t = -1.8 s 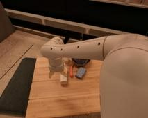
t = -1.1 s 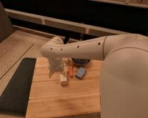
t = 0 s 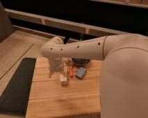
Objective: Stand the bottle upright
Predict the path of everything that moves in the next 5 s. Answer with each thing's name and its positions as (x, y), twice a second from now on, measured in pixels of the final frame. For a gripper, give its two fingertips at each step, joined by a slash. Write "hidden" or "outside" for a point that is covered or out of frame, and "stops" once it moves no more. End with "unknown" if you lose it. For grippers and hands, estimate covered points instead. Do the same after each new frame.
robot's right gripper: (52, 78)/(66, 76) (54, 74)/(68, 72) (56, 61)/(69, 58) (58, 60)/(71, 57) (60, 62)/(72, 60) (58, 65)/(70, 64) (58, 65)/(70, 64) (58, 66)/(69, 64) (59, 67)/(70, 65) (58, 68)/(68, 66) (59, 70)/(69, 68)

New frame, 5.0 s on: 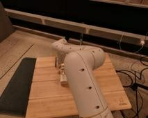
white labeled bottle: (64, 75) (64, 75) (63, 73) (62, 71) (62, 70) (63, 68) (63, 69) (63, 68) (64, 69) (64, 68) (63, 67)
robot's right gripper: (59, 70)/(69, 68) (59, 70)/(69, 68) (62, 70)/(64, 70) (62, 66)/(63, 66) (61, 63)/(62, 63) (61, 61)/(62, 61) (61, 61)/(62, 61) (61, 60)/(62, 60) (60, 64)/(65, 61) (61, 61)/(63, 60) (60, 59)/(61, 59)

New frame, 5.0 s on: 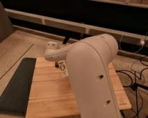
white labeled bottle: (63, 67) (64, 67) (65, 66) (65, 64) (65, 63) (65, 62) (65, 62) (65, 62) (65, 62) (62, 62) (59, 61)
robot's right gripper: (60, 59)/(61, 59) (60, 58)/(61, 57) (58, 56)/(59, 56) (58, 56)/(58, 55) (56, 51)/(57, 51) (56, 51)/(57, 51) (56, 51)/(57, 51) (56, 51)/(57, 51) (56, 51)/(57, 51) (56, 52)/(56, 51) (53, 50)/(54, 49)

